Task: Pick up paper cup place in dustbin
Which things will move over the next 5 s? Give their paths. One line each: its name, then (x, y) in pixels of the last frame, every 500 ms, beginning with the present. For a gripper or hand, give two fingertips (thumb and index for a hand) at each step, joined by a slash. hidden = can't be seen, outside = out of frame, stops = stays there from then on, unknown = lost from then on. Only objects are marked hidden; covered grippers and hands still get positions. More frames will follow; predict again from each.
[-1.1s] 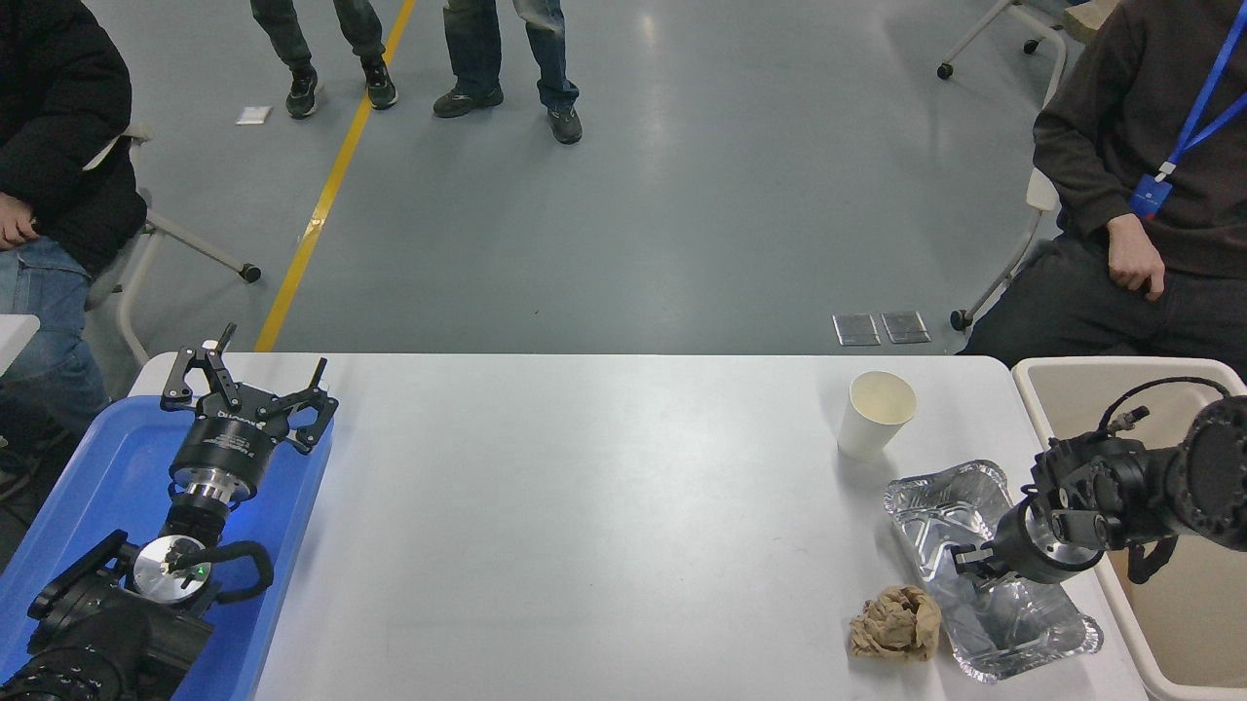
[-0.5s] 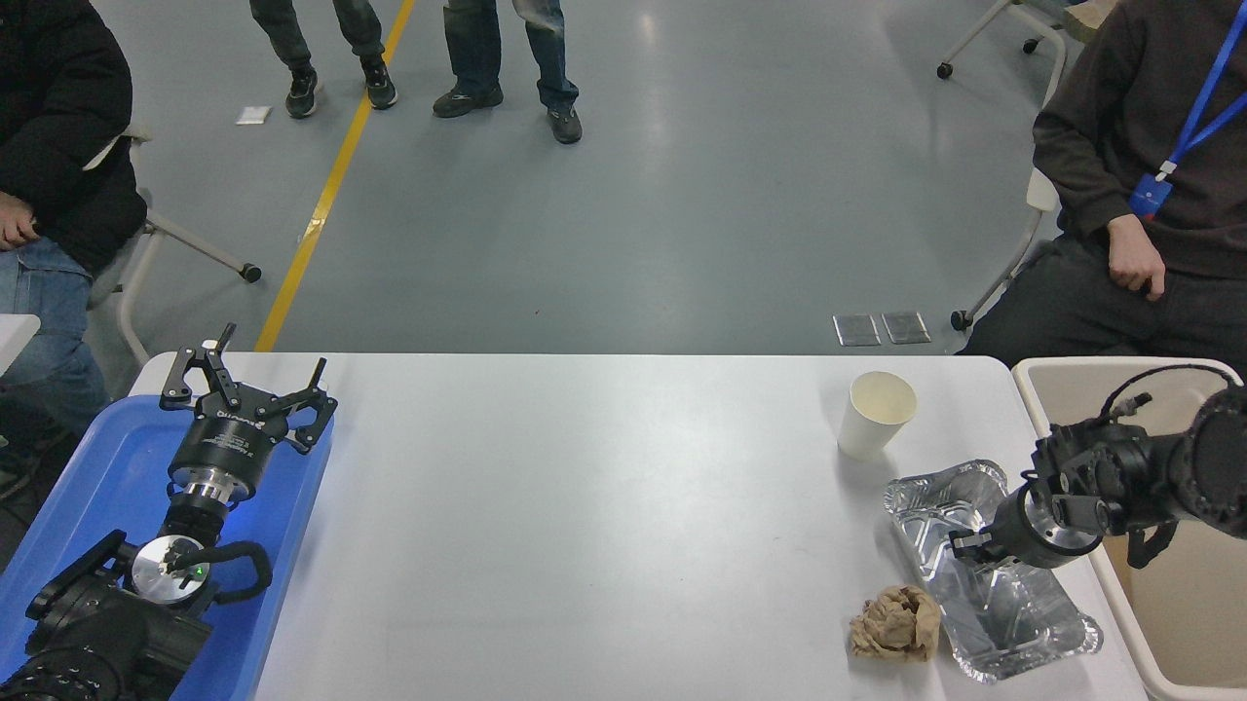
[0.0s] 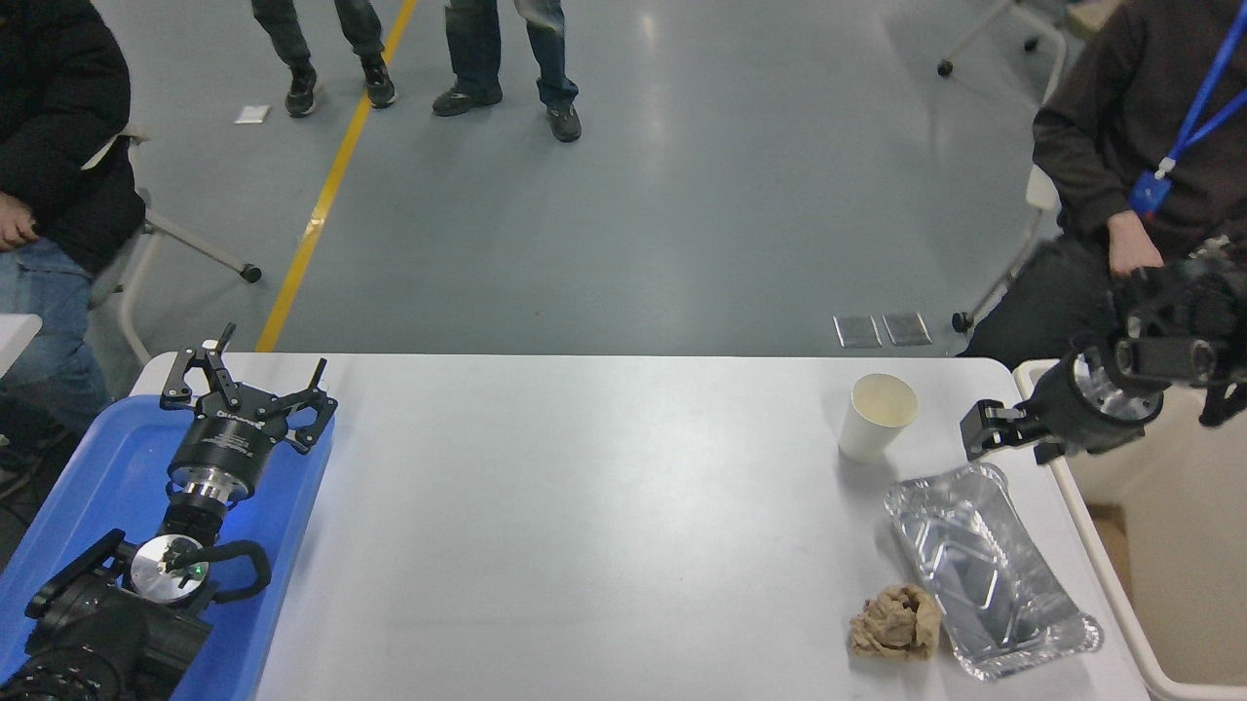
white paper cup: (877, 415) (877, 415) (877, 415) (877, 415) (877, 415) (877, 415) (873, 414) (886, 393) (949, 309) (1011, 224) hidden
robot's right gripper: (972, 445)/(1060, 450) (1010, 371)/(1119, 372) (992, 384)/(1105, 377) (934, 335)/(1026, 326) (899, 368)/(975, 364) (893, 394)/(939, 396) (904, 407)/(904, 407) (906, 394)/(906, 394) (993, 260)/(993, 260) (1098, 193)/(1098, 193) outside

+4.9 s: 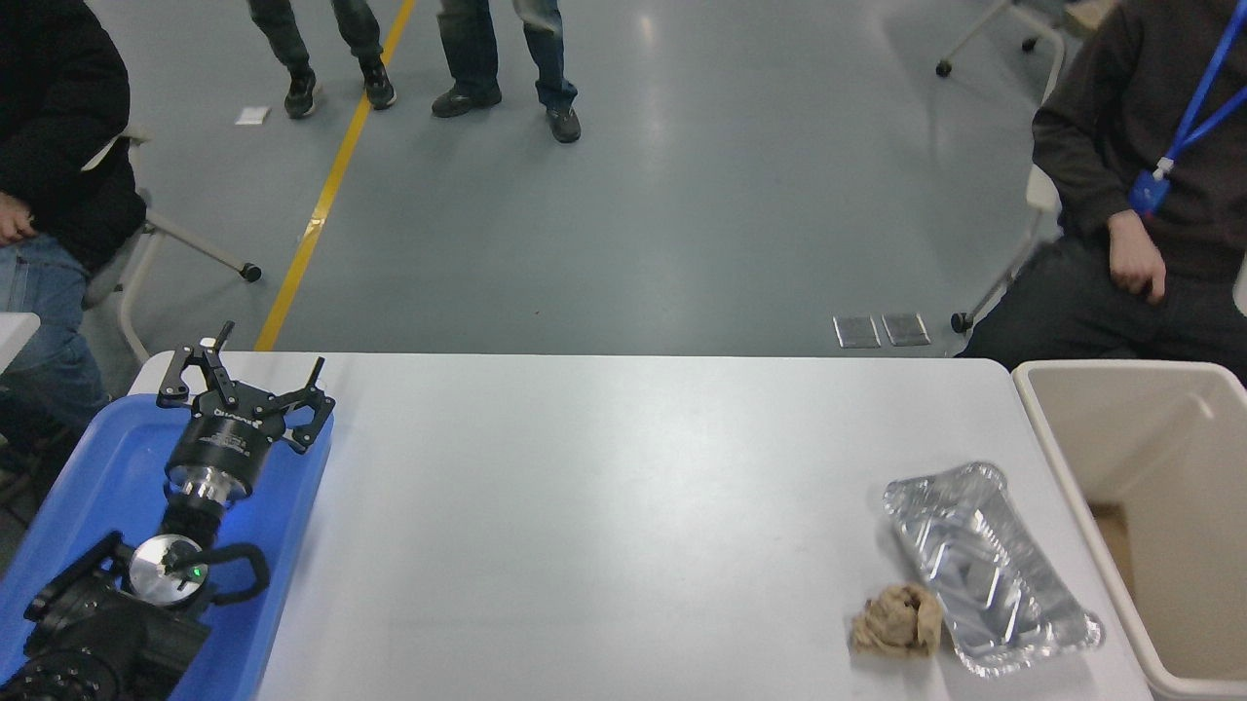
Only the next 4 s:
white paper cup: hidden (1220, 421) (1166, 516) (1112, 558) hidden hidden hidden hidden hidden
human hand on the left: (29, 216)/(29, 234) (35, 216)/(35, 234) (38, 212)/(38, 230) (39, 212)/(39, 230) (28, 215)/(28, 233) (52, 205)/(49, 221) (26, 220)/(26, 237) (37, 212)/(37, 230) (39, 216)/(39, 234)
human hand on the right: (1163, 276)/(1153, 302) (1161, 275)/(1152, 298) (1162, 276)/(1153, 300) (1165, 276)/(1155, 300) (1170, 268)/(1159, 290) outside outside (1234, 267)/(1224, 286) (1245, 253)/(1226, 275)
robot's right gripper: outside outside (1222, 507)/(1222, 507) (1170, 502)/outside (1173, 558)/outside (975, 469)/(1070, 472) (955, 354)/(1056, 351) (949, 352)/(1050, 350) (932, 351)/(1032, 361)

